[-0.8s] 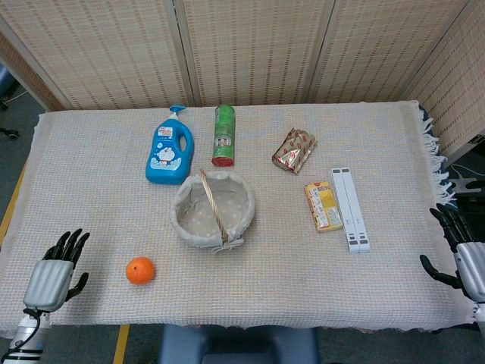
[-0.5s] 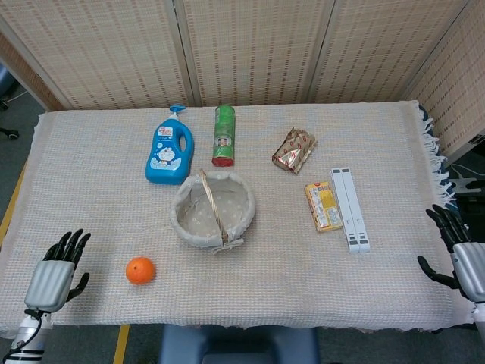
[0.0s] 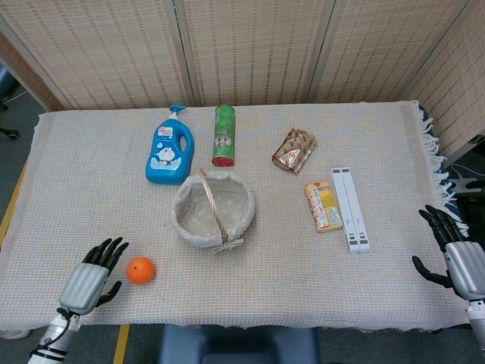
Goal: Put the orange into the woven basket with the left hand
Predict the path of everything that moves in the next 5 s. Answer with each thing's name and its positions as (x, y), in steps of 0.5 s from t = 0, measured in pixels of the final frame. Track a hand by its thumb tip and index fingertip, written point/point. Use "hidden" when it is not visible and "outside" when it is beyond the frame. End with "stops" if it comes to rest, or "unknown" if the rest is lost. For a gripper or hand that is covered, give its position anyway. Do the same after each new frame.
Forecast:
orange: (140, 271) (141, 271) (142, 271) (142, 271) (156, 235) (177, 209) (216, 221) (223, 220) (223, 220) (202, 216) (200, 217)
cloth-lined woven basket: (212, 210) (212, 210) (212, 210) (212, 210) (212, 210) (214, 210) (222, 213) (228, 220) (213, 220) (206, 215) (206, 215)
left robot hand: (119, 282)/(127, 243) (142, 288)/(152, 251) (152, 282)/(161, 246) (155, 278)/(161, 247) (169, 242)/(175, 216) (190, 215)/(194, 195) (229, 227)/(230, 210) (230, 225)/(234, 201) (211, 226)/(222, 195) (179, 233)/(186, 216) (123, 245)/(128, 233)
right robot hand: (414, 257)/(420, 211) (414, 257)/(419, 211) (414, 257)/(419, 211) (412, 258)/(418, 212) (411, 260)/(415, 213) (409, 261)/(412, 215) (409, 261)/(410, 215) (408, 262)/(408, 216) (405, 262)/(405, 217) (403, 263)/(402, 218) (400, 264)/(398, 219)

